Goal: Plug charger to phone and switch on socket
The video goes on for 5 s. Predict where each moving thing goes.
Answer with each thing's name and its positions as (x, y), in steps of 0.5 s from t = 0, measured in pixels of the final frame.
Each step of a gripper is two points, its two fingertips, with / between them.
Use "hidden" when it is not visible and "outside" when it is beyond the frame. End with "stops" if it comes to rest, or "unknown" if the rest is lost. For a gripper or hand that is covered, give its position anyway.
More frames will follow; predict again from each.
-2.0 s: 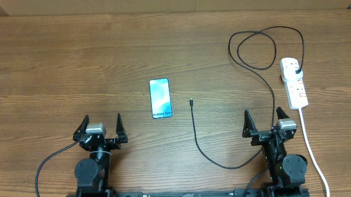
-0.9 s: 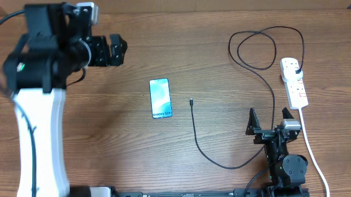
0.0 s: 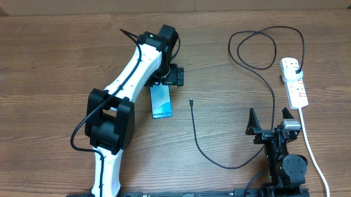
Galaxy smartphone with blue screen: (161, 99) (161, 99) (161, 99) (161, 98) (161, 98) (167, 96) (175, 95) (184, 94) (190, 95) (192, 96) (191, 85)
robot's left gripper: (153, 86)/(178, 85) (150, 95)/(174, 93) (149, 94)/(171, 92) (152, 93)/(173, 91) (153, 99)/(171, 97) (158, 95)/(174, 90) (175, 98)/(189, 92) (182, 97)/(195, 90) (185, 96)/(197, 89) (187, 97)/(199, 89) (187, 94)/(199, 86)
robot's right gripper: (253, 110)/(283, 109) (253, 110)/(283, 109) (253, 110)/(283, 109) (244, 113)/(272, 108) (252, 91)/(283, 88) (220, 78)/(241, 79) (191, 87)/(205, 92) (185, 97)/(199, 102) (188, 98)/(197, 102) (188, 101)/(192, 103) (191, 98)/(191, 98)

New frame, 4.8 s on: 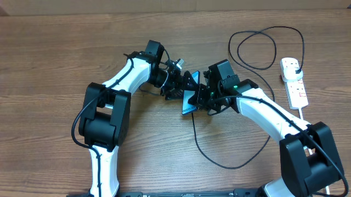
Galaxy smartphone with blue screen: (191, 93) (190, 73) (190, 66) (190, 63) (196, 63) (199, 62) (182, 67) (172, 72) (164, 77) (163, 86) (162, 88)
robot's left gripper: (187, 97)/(200, 89) (188, 74)/(190, 69) (192, 61)/(193, 58) (195, 59)/(195, 57) (196, 54)/(196, 53) (202, 55)/(202, 55) (182, 63)/(182, 62) (162, 63)/(162, 63) (164, 71)/(165, 71) (164, 78)/(165, 78) (163, 80)/(165, 80)
robot's right gripper: (191, 102)/(191, 102) (191, 84)/(191, 84) (189, 78)/(189, 78) (188, 76)/(188, 76) (188, 71)/(189, 71) (206, 61)/(213, 68) (213, 88)/(234, 92) (204, 94)/(220, 93) (198, 104)/(214, 102) (194, 110)/(207, 107) (192, 107)/(206, 104)

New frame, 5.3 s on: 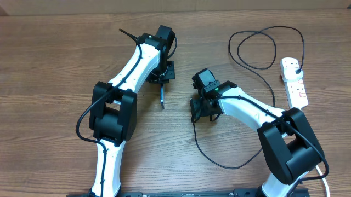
Galaxy smartphone with blue screen: (162, 89) (163, 90) (167, 89) (168, 90) (170, 89) (173, 83) (173, 71) (174, 58) (173, 49) stops
black charger cable plug: (191, 102) (191, 102) (191, 102) (196, 102) (204, 101) (205, 101) (203, 101) (200, 101) (199, 101) (203, 100) (203, 98)
robot's left gripper: (162, 82)/(165, 82) (163, 83)/(166, 83) (168, 82)/(170, 82) (169, 83)/(170, 82) (169, 83)/(170, 82) (181, 74)/(181, 74) (180, 48)/(180, 47) (179, 45)/(179, 44) (173, 43)/(173, 43) stops
robot's right gripper: (194, 112)/(208, 109) (197, 112)/(208, 109) (193, 109)/(204, 107) (198, 109)/(203, 108) (206, 107)/(206, 107) (210, 107)/(210, 107) (199, 98)/(199, 98) (198, 102)/(207, 104) (196, 108)/(207, 107) (205, 104)/(213, 104) (201, 100)/(207, 100)

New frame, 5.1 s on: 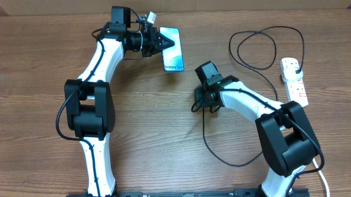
Galaxy smartphone with blue screen: (172, 49) (172, 43) (175, 35) (188, 24) (191, 31) (181, 29) (152, 19) stops
black charger cable plug: (203, 98) (205, 95) (203, 88) (192, 69) (189, 70) (183, 76) (183, 76) (183, 76) (183, 76) (183, 76) (194, 80)
robot's left gripper: (173, 43)/(173, 43) (173, 44)/(173, 43) (175, 24)/(175, 23) (197, 18)/(197, 17) (193, 26)/(193, 25) (184, 22)/(184, 22) (154, 12)/(154, 12) stops
robot's right gripper: (202, 100)/(206, 100) (205, 103)/(205, 103) (205, 88)/(205, 88) (191, 76)/(191, 76) (193, 73)/(193, 73) (195, 77)/(197, 78) (186, 64)/(199, 66) (184, 73)/(194, 73) (179, 78)/(188, 78) (183, 79)/(186, 80) (189, 84)/(189, 84)

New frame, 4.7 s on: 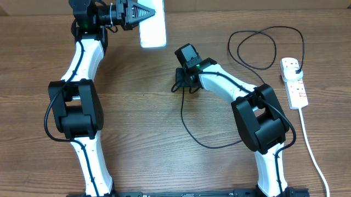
Galaxy smartphone with blue screen: (152, 19) (152, 19) (152, 19) (151, 16) (177, 19) (159, 20) (159, 20) (159, 20) (165, 17) (180, 22) (180, 22)
black charger cable plug: (184, 77) (201, 82) (206, 82) (201, 74) (187, 80) (187, 79) (188, 79) (191, 80) (187, 70) (185, 60) (185, 57)
robot's left gripper: (154, 13)/(154, 13) (154, 13)/(154, 13) (154, 13)/(154, 13) (153, 9)/(153, 8) (178, 11)/(178, 11) (161, 14)/(161, 14) (161, 14)/(161, 14) (159, 14)/(159, 14) (168, 10)/(168, 10) (184, 16)/(184, 16) (182, 18)/(182, 18)
robot's right gripper: (185, 80)/(185, 80) (203, 89)/(203, 89) (204, 90)/(209, 90) (202, 79)/(202, 79) (189, 76)/(189, 76) (185, 81)/(196, 79) (187, 82)/(194, 81) (192, 88)/(192, 88) (188, 74)/(188, 74) (186, 64)/(186, 64) (186, 61)/(186, 61)

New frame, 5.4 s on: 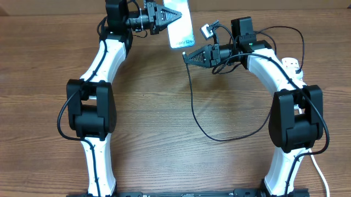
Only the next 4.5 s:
Galaxy smartphone with blue screen: (178, 21) (179, 25) (176, 29) (183, 27) (188, 25) (190, 24) (190, 23) (190, 22) (190, 21) (189, 18)
black charger cable plug: (185, 56) (191, 56) (195, 59) (194, 61) (193, 60) (195, 58) (195, 57) (195, 56) (194, 54) (194, 51)
robot's left gripper: (181, 15)/(181, 15) (180, 25)/(180, 24) (180, 31)/(180, 31) (183, 17)/(183, 16) (191, 18)/(191, 18) (192, 15)/(192, 15) (192, 15)/(192, 15) (192, 14)/(193, 14) (192, 13)/(192, 12) (191, 9)/(191, 9)
robot's right gripper: (186, 61)/(186, 61) (193, 59)/(193, 59) (198, 63)/(198, 63) (196, 66)/(196, 66) (194, 65)/(194, 65) (196, 63)/(196, 63) (196, 62)/(196, 62) (196, 61)/(196, 61) (196, 59)/(196, 59) (195, 53)/(195, 53)

